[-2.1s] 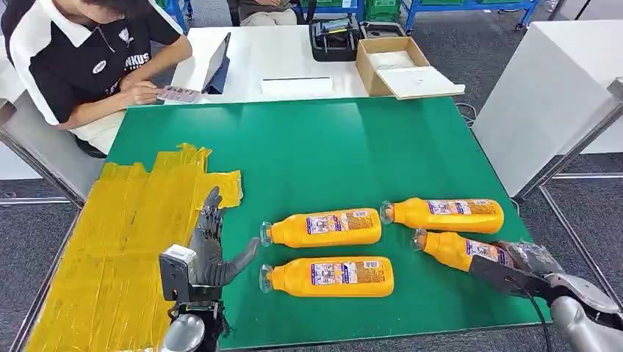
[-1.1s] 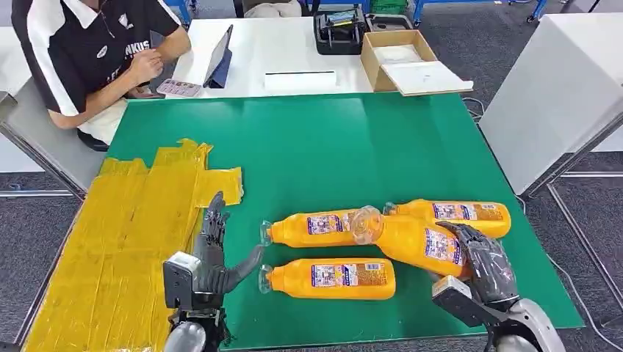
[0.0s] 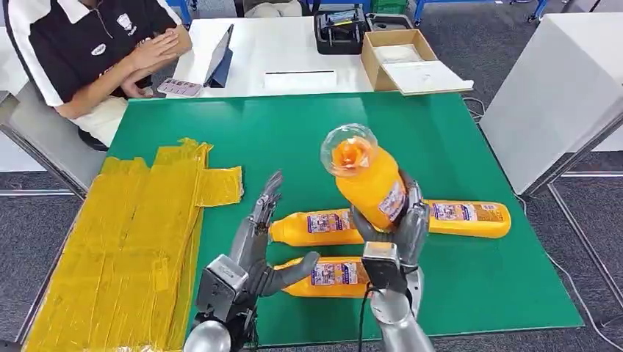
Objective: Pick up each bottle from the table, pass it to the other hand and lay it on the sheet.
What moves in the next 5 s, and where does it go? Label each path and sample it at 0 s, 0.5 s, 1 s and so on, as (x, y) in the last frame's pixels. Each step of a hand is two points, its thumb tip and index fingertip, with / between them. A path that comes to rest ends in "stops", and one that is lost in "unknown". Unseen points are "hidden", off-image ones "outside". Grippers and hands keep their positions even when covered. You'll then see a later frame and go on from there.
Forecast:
orange juice bottle: (373, 185) (347, 179) (322, 173) (295, 195) (291, 208) (291, 212) (291, 210) (288, 208) (283, 207) (278, 206) (247, 213)
left robot hand: (316, 255)/(280, 172) (320, 249)/(278, 164) (323, 244)/(275, 155) (322, 230)/(279, 138) (319, 230)/(279, 143) (319, 229)/(291, 156) (322, 226)/(300, 173) (318, 221)/(297, 180) (309, 218)/(291, 181) (300, 214)/(285, 182) (264, 217)/(247, 190)
right robot hand: (352, 209)/(400, 171) (329, 204)/(375, 167) (306, 199)/(350, 163) (277, 220)/(320, 179) (280, 236)/(297, 182) (282, 243)/(290, 182) (284, 242)/(290, 179) (286, 240)/(298, 177) (288, 238)/(312, 176) (291, 235)/(326, 175) (315, 239)/(377, 182)
human hand on the left: (164, 34)/(177, 31) (169, 32)/(183, 32) (174, 31)/(189, 33) stops

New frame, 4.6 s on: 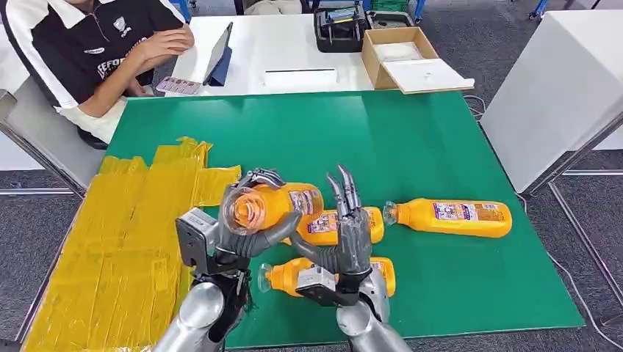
orange juice bottle: (277, 206) (234, 214) (169, 216) (143, 215) (105, 194) (126, 208) (140, 221) (131, 233) (140, 228) (158, 201) (169, 183)
left robot hand: (298, 213)/(284, 182) (252, 216)/(233, 191) (192, 209)/(165, 193) (169, 203)/(141, 192) (164, 229)/(172, 186) (175, 234)/(184, 196) (184, 240)/(191, 205) (181, 245)/(177, 206) (186, 239)/(172, 196) (194, 232)/(173, 187) (199, 235)/(172, 190)
right robot hand: (291, 234)/(329, 175) (325, 244)/(397, 186) (373, 267)/(499, 203) (384, 268)/(515, 206) (390, 267)/(529, 212) (413, 263)/(553, 232) (432, 260)/(573, 248) (433, 259)/(574, 246) (433, 254)/(570, 238) (430, 245)/(558, 224) (421, 235)/(511, 199)

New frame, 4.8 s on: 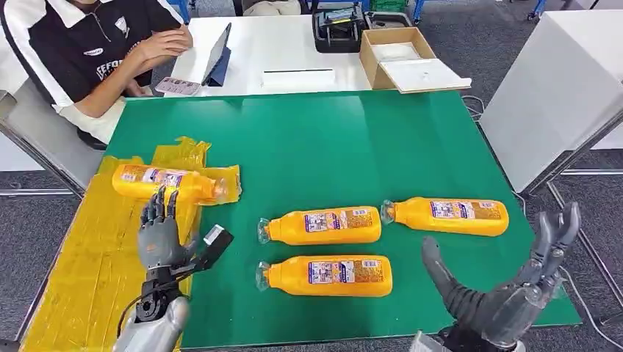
left robot hand: (196, 235)/(175, 191) (205, 234)/(166, 189) (208, 235)/(161, 188) (213, 238)/(166, 188) (220, 237)/(173, 185) (224, 228)/(178, 176) (228, 215)/(184, 165) (232, 205)/(188, 156) (230, 202)/(186, 156) (229, 198)/(184, 154) (228, 197)/(184, 154)
right robot hand: (427, 238)/(543, 213) (411, 231)/(463, 178) (412, 227)/(429, 169) (426, 224)/(438, 179) (436, 225)/(449, 187) (439, 228)/(450, 189) (441, 231)/(449, 190) (443, 234)/(447, 191) (447, 242)/(445, 198) (450, 245)/(443, 203) (449, 237)/(445, 200)

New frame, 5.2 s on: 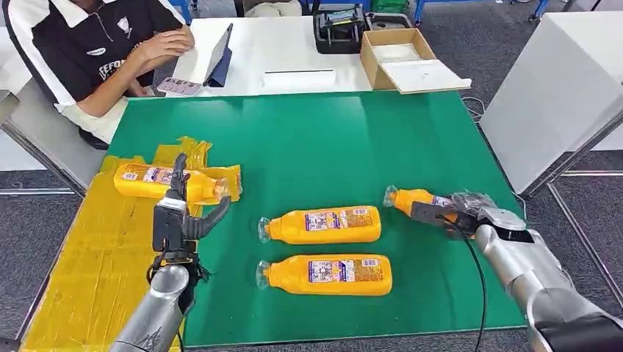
orange juice bottle: (443, 211) (441, 192) (457, 191) (455, 198) (385, 212) (345, 213) (328, 217) (313, 226) (288, 227) (270, 223) (256, 211)
left robot hand: (228, 197)/(184, 154) (220, 219)/(175, 176) (218, 224)/(173, 180) (244, 231)/(204, 179) (291, 255)/(263, 180) (308, 267)/(285, 181) (308, 268)/(285, 179) (311, 264)/(284, 177) (310, 258)/(282, 172) (300, 249)/(269, 166) (284, 226)/(256, 160)
right robot hand: (448, 231)/(446, 196) (431, 215)/(445, 174) (444, 215)/(465, 166) (432, 222)/(474, 168) (358, 232)/(400, 180) (323, 235)/(358, 182) (311, 242)/(337, 184) (305, 257)/(324, 190) (288, 263)/(301, 192) (271, 258)/(273, 191) (258, 248)/(265, 183)
human hand on the left: (177, 30)/(192, 34) (179, 28)/(193, 32) (177, 29)/(192, 33) (176, 29)/(191, 33) (176, 29)/(191, 33) (131, 18)/(129, 19) (69, 2)/(46, 0) (62, 3)/(44, 0) (63, 5)/(46, 0) (66, 7)/(50, 0) (72, 5)/(55, 0)

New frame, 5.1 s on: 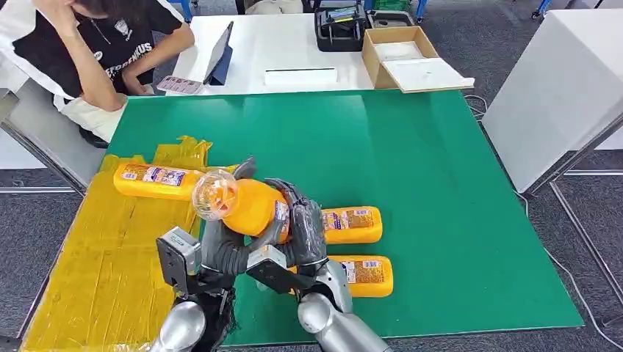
orange juice bottle: (253, 208) (249, 206) (236, 206) (207, 210) (183, 214) (169, 213) (171, 220) (174, 220) (176, 220) (178, 221) (184, 214)
left robot hand: (280, 221)/(253, 159) (274, 211)/(253, 164) (259, 209)/(238, 164) (229, 208)/(207, 172) (208, 226)/(195, 182) (193, 245)/(195, 186) (199, 239)/(201, 191) (200, 238)/(202, 191) (201, 237)/(203, 191) (201, 236)/(204, 191) (216, 230)/(204, 182)
right robot hand: (256, 246)/(265, 181) (253, 244)/(249, 173) (256, 241)/(267, 169) (278, 248)/(330, 176) (333, 267)/(403, 204) (378, 270)/(453, 216) (386, 268)/(458, 214) (387, 265)/(459, 210) (388, 263)/(459, 207) (389, 260)/(460, 203) (392, 254)/(452, 196)
human hand on the left: (74, 5)/(56, 0) (70, 5)/(54, 0) (70, 5)/(54, 0) (71, 4)/(55, 0) (71, 6)/(54, 0) (69, 6)/(52, 0) (62, 5)/(47, 0) (91, 28)/(85, 27) (119, 52)/(124, 54) (148, 75)/(163, 81) (148, 73)/(163, 80)

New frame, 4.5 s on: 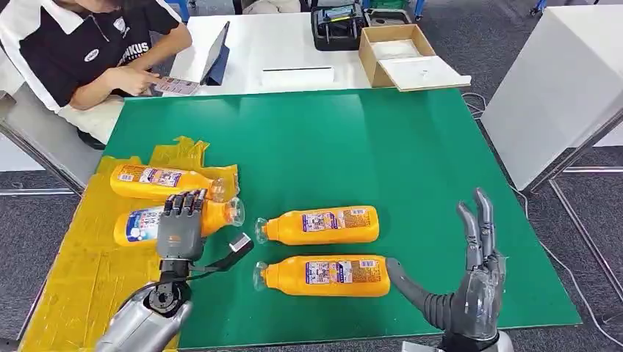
orange juice bottle: (165, 182) (166, 180) (167, 178) (167, 177) (167, 177) (172, 151) (177, 127) (181, 114) (185, 104) stops
orange juice bottle: (178, 221) (184, 214) (191, 208) (195, 204) (195, 204) (177, 177) (169, 151) (177, 137) (183, 127) stops
left robot hand: (201, 236)/(204, 191) (216, 230)/(204, 182) (231, 223)/(204, 173) (236, 218)/(194, 164) (251, 219)/(205, 163) (268, 223)/(229, 163) (271, 224)/(236, 163) (271, 223)/(236, 164) (271, 222)/(236, 165) (272, 218)/(235, 161) (273, 212)/(233, 154)
right robot hand: (389, 260)/(460, 203) (392, 254)/(452, 196) (395, 248)/(444, 189) (399, 241)/(435, 179) (391, 230)/(417, 166) (370, 229)/(388, 171) (352, 232)/(364, 180) (337, 234)/(346, 184) (328, 235)/(334, 187) (338, 233)/(345, 188) (348, 230)/(359, 189)
human hand on the left: (148, 75)/(163, 81) (148, 73)/(163, 80) (147, 71)/(163, 78) (148, 72)/(165, 79) (165, 150)/(163, 168) (156, 167)/(151, 182) (143, 129)/(148, 140) (145, 103)/(154, 118) (148, 81)/(160, 97) (153, 72)/(165, 80) (151, 73)/(163, 81)

